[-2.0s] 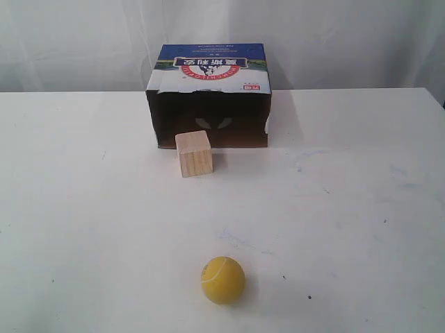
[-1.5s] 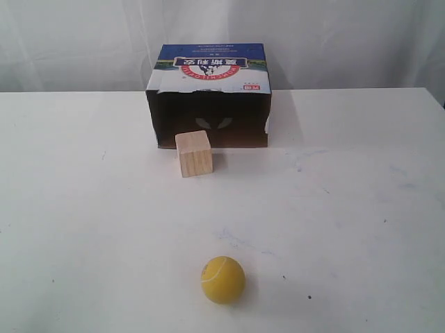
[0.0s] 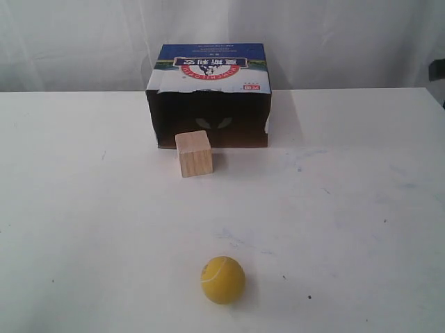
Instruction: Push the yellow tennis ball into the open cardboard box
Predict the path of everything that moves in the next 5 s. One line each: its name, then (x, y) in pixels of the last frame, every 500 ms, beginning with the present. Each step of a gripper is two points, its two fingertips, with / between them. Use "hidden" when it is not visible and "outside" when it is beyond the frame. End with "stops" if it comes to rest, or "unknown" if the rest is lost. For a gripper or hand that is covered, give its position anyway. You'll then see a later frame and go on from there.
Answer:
yellow tennis ball: (223, 280) (223, 280) (223, 280) (224, 275) (230, 266) (236, 257) (241, 248) (247, 237) (257, 227) (260, 217) (261, 207)
robot's right gripper: outside (241, 267)/(241, 267) (218, 269)/(218, 269) (221, 253)/(221, 253) (215, 212)/(215, 212) (233, 261)/(233, 261) (233, 212)/(233, 212) (232, 225)/(232, 225) (246, 210)/(246, 210) (251, 169)/(251, 169) (242, 181)/(242, 181)

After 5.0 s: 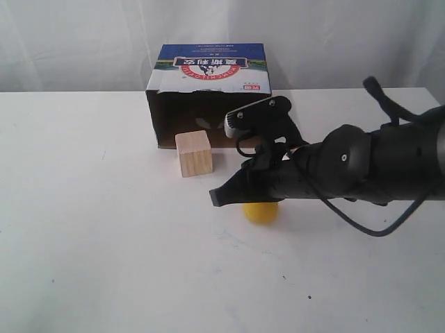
yellow tennis ball: (261, 207) (264, 198) (267, 190) (270, 183) (272, 180) (269, 181) (269, 179) (266, 173) (261, 172) (256, 171) (261, 180)
robot's right gripper: (242, 181)/(242, 181) (272, 174)/(272, 174) (266, 164)/(266, 164) (265, 155)/(265, 155) (294, 145)/(294, 145) (275, 158)/(275, 158) (271, 168)/(271, 168) (264, 157)/(264, 157) (254, 150)/(254, 150) (246, 137)/(246, 137) (259, 172)/(259, 172)

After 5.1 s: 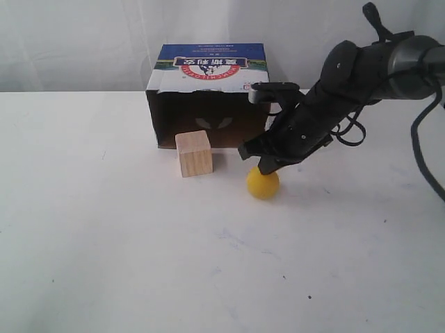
yellow tennis ball: (263, 182) (264, 168) (271, 168) (272, 165) (272, 162) (268, 157) (262, 155) (265, 155) (269, 155) (266, 153) (263, 150)
robot's right gripper: (262, 170)/(262, 170) (261, 139)/(261, 139) (271, 151)/(271, 151) (265, 132)/(265, 132) (274, 151)/(274, 151) (262, 148)/(262, 148) (255, 139)/(255, 139) (254, 121)/(254, 121) (269, 146)/(269, 146) (257, 144)/(257, 144) (250, 137)/(250, 137)

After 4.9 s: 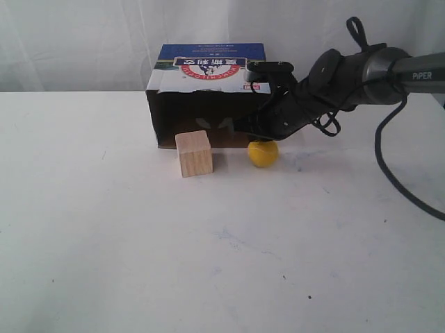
yellow tennis ball: (263, 151) (264, 147) (267, 147) (258, 148) (254, 147) (255, 146) (253, 143) (240, 127) (220, 105) (207, 95) (204, 105)
robot's right gripper: (250, 137)/(250, 137) (269, 123)/(269, 123) (274, 134)/(274, 134) (256, 142)/(256, 142) (247, 138)/(247, 138) (247, 128)/(247, 127) (257, 158)/(257, 158) (244, 106)/(244, 106) (250, 127)/(250, 127) outside outside

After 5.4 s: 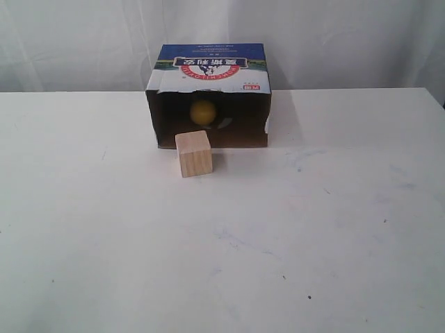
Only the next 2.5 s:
yellow tennis ball: (202, 112) (198, 111) (184, 104) (191, 100) (196, 101) (199, 101)

